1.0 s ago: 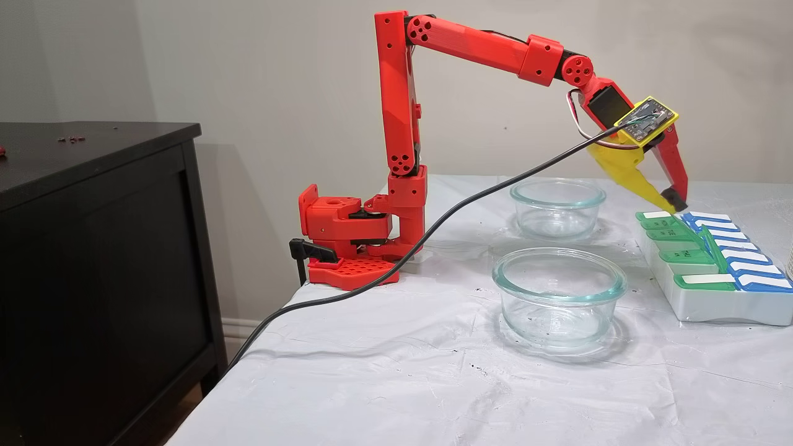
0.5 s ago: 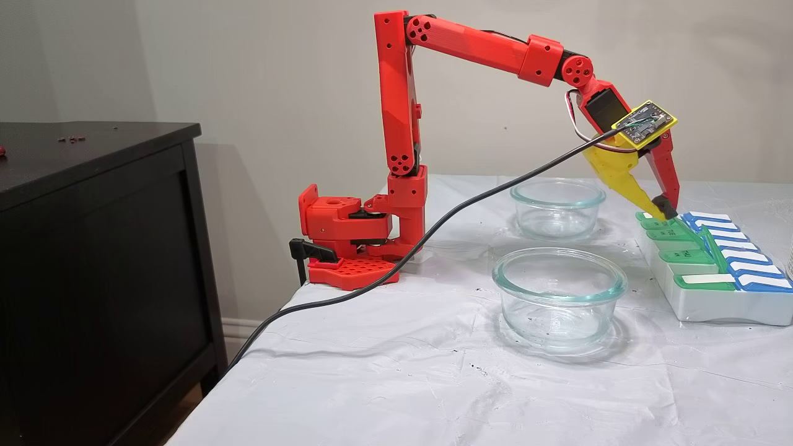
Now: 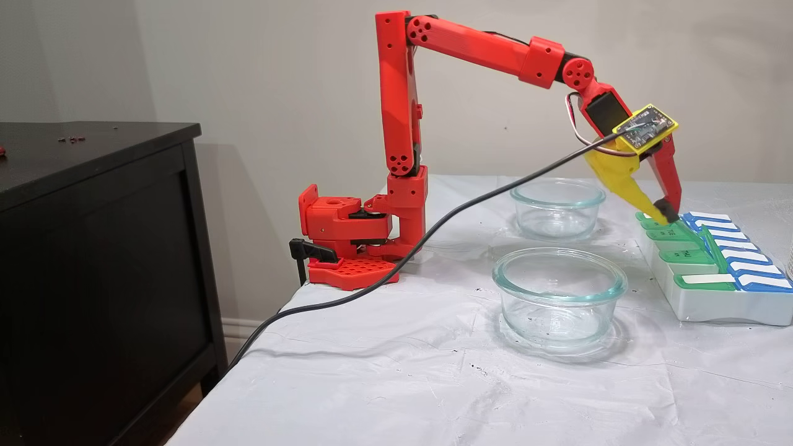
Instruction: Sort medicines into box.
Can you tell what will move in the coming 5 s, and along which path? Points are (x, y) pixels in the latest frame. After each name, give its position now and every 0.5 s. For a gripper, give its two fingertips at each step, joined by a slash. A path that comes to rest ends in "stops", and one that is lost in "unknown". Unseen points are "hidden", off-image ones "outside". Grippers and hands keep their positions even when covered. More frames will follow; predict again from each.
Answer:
green Wednesday pillbox lid: (690, 227) (690, 227) (688, 228) (677, 242) stops
green Friday pillbox lid: (714, 250) (714, 250) (714, 250) (714, 250) (714, 250) (714, 250) (714, 250) (702, 258) (694, 265) stops
red and yellow gripper: (665, 224)/(675, 221) (689, 191)/(698, 185) (680, 220)/(689, 215) (665, 242)/(675, 237) (669, 244)/(679, 239) (720, 203)/(730, 195) (714, 239)/(724, 232) (699, 255)/(708, 248) (695, 260)/(706, 254) stops

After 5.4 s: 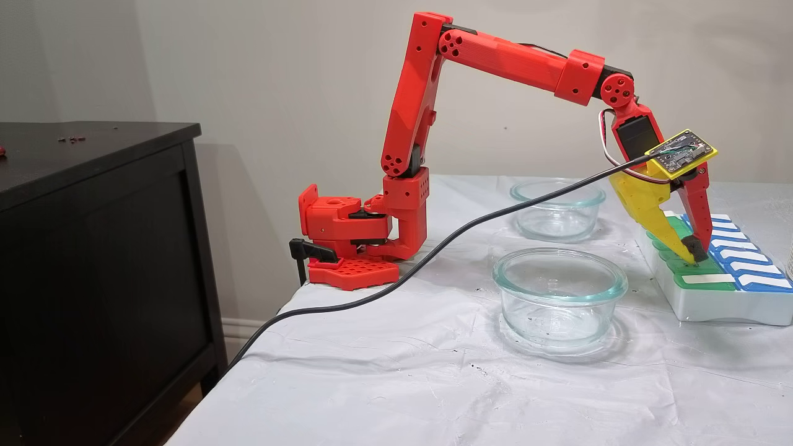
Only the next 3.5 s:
red and yellow gripper: (693, 261)/(704, 256) (686, 265)/(698, 260) (648, 247)/(660, 242) (552, 224)/(563, 219) (489, 254)/(501, 250) (481, 261)/(493, 256) stops

